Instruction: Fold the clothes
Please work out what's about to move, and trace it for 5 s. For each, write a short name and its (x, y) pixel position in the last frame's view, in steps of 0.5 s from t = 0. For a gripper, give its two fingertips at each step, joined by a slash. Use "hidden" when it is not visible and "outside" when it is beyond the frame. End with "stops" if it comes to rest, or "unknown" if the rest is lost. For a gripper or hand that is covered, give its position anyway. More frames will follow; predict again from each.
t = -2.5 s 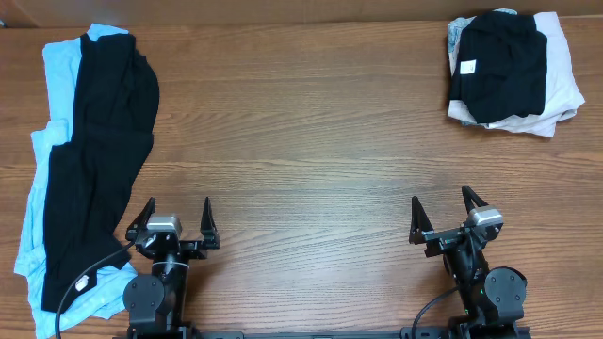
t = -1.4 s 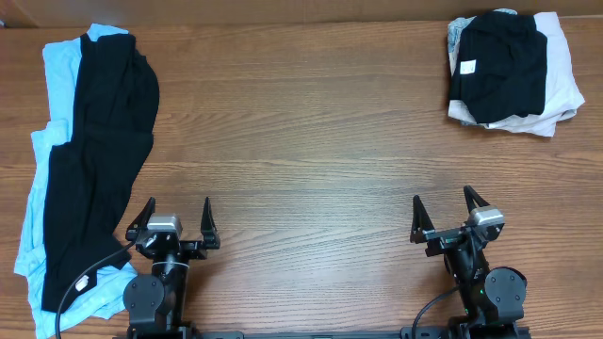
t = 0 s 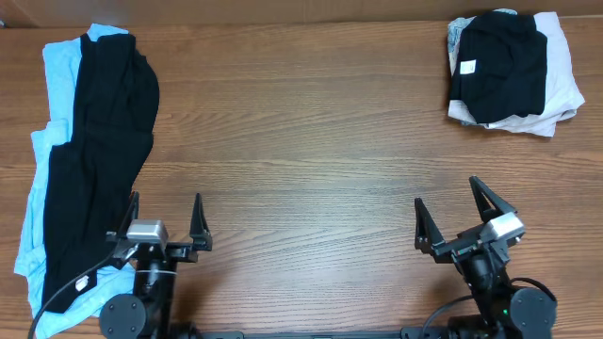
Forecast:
black T-shirt: (98, 166) (98, 166) (98, 166) (98, 166) (98, 166) (98, 166) (119, 154) (209, 136) (285, 100) (297, 94) (297, 95)
light blue T-shirt: (70, 185) (70, 185) (70, 185) (70, 185) (70, 185) (70, 185) (96, 181) (188, 168) (256, 151) stops
robot's left gripper: (138, 192)/(196, 193) (128, 164)/(187, 164) (148, 113)/(199, 117) (120, 131)/(159, 128) (118, 158)/(148, 154) (138, 161)/(139, 161) (216, 131)/(216, 131) (296, 89)/(296, 89) (328, 15)/(328, 15) outside/(365, 1) (278, 91)/(320, 100)
robot's right gripper: (417, 198)/(470, 177) (408, 176)/(457, 158) (374, 151)/(410, 141) (367, 157)/(397, 149) (369, 157)/(398, 151) (372, 160)/(400, 154) (379, 156)/(405, 153) (386, 154)/(412, 153) stops

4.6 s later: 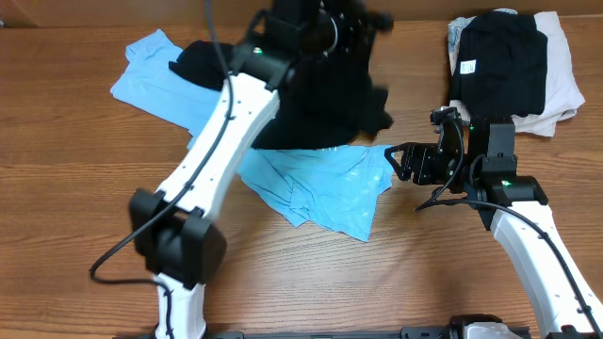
light blue T-shirt: (256, 149) (256, 149) (256, 149) (234, 144) (197, 137) (137, 147) (124, 158) (127, 157) (129, 157) (122, 156) (102, 155)
robot's left gripper: (360, 10)/(378, 20) (258, 104)/(301, 111) (231, 150)/(268, 154) (216, 148)/(255, 154) (127, 156)/(168, 147) (27, 181)/(75, 171) (40, 179)/(88, 172) (150, 138)/(188, 138) (210, 186)/(242, 184) (175, 209)/(206, 195) (87, 211)/(121, 183)

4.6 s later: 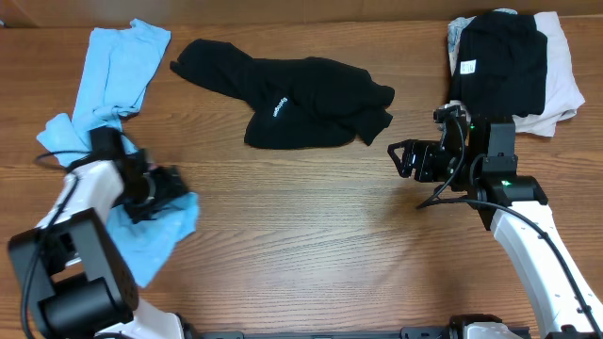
black T-shirt: (296, 96) (296, 96) (296, 96) (296, 96) (296, 96) (296, 96) (296, 96) (309, 106) (323, 117) (340, 116) (350, 124)
light blue T-shirt: (119, 155) (96, 155) (78, 157) stops
robot's left gripper: (155, 211)/(185, 191) (80, 215)/(116, 188) (101, 185)/(141, 164) (156, 125)/(204, 124) (188, 112)/(235, 117) (196, 119)/(240, 123) (184, 115)/(230, 120) (161, 66)/(214, 69) (161, 77)/(214, 81) (175, 92)/(224, 96) (206, 111)/(246, 115)
robot's right gripper: (390, 150)/(420, 150) (390, 147)/(420, 147) (392, 132)/(421, 130) (390, 97)/(424, 95) (363, 123)/(390, 124) (357, 131)/(386, 134) (373, 138)/(373, 138) (384, 77)/(384, 77) (362, 61)/(362, 61) (401, 45)/(402, 45) (416, 56)/(434, 61)

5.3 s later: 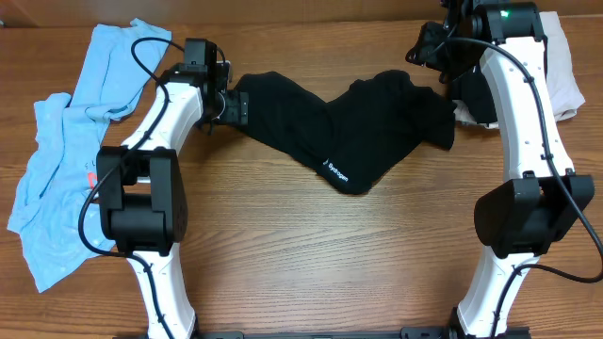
black T-shirt: (349, 126) (349, 126) (349, 126) (340, 125) (319, 117) (315, 115) (310, 116) (323, 117) (327, 118) stops
robot's left gripper: (212, 115)/(246, 113) (213, 115)/(235, 110) (225, 114)/(225, 114) (198, 82)/(198, 82) (180, 51)/(180, 51) (180, 55)/(180, 55) stops
robot's right gripper: (414, 57)/(434, 62) (414, 58)/(435, 64) (414, 62)/(435, 68) (388, 93)/(408, 98) (310, 139)/(338, 134) (305, 173)/(333, 166) (337, 161)/(337, 161) (403, 145)/(412, 148) (359, 133)/(377, 134) (304, 151)/(334, 141) (333, 151)/(344, 149)

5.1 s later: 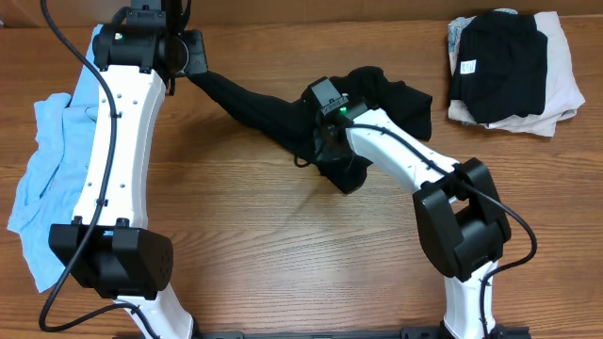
black T-shirt: (330, 118) (303, 116) (269, 112) (269, 114) (269, 115) (263, 114) (285, 98) (318, 109) (326, 161) (300, 132) (313, 11)
robot's left gripper: (180, 59)/(181, 59) (166, 46)/(166, 46) (151, 28)/(151, 27) (159, 35)/(160, 35) (159, 41)/(159, 41) (157, 42)/(157, 42) (144, 33)/(144, 33) (71, 10)/(71, 9) (0, 47)/(1, 47) outside outside
robot's right gripper: (337, 150)/(347, 149) (438, 65)/(438, 65) (392, 66)/(417, 68) (282, 126)/(307, 118) (261, 151)/(280, 142) (285, 137)/(285, 137) (400, 38)/(400, 38) (547, 29)/(547, 29) outside outside outside

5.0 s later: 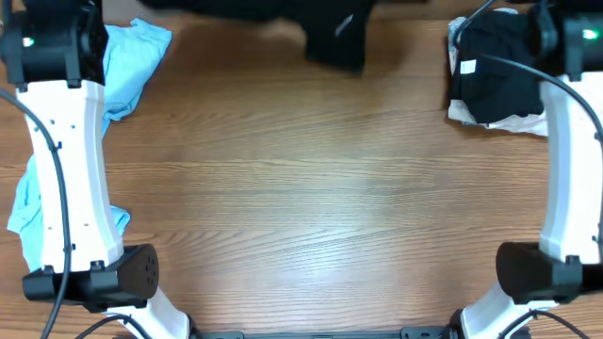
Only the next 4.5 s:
black T-shirt: (313, 11) (336, 42) (288, 79) (293, 107) (299, 136) (299, 137) (297, 131) stops
robot's left gripper: outside (129, 54)/(129, 54) (159, 125)/(160, 125) (156, 160)/(156, 160) (172, 219)/(173, 219) (176, 195)/(176, 195) (166, 166)/(167, 166) (168, 158)/(168, 158) (162, 159)/(173, 153) (138, 170)/(181, 153)
robot's right gripper: outside (437, 23)/(437, 23) (424, 99)/(424, 99) (436, 142)/(436, 142) (432, 202)/(432, 202) (422, 151)/(422, 151) (401, 126)/(402, 126) (397, 119)/(397, 119) (404, 104)/(407, 104) (391, 116)/(430, 124)

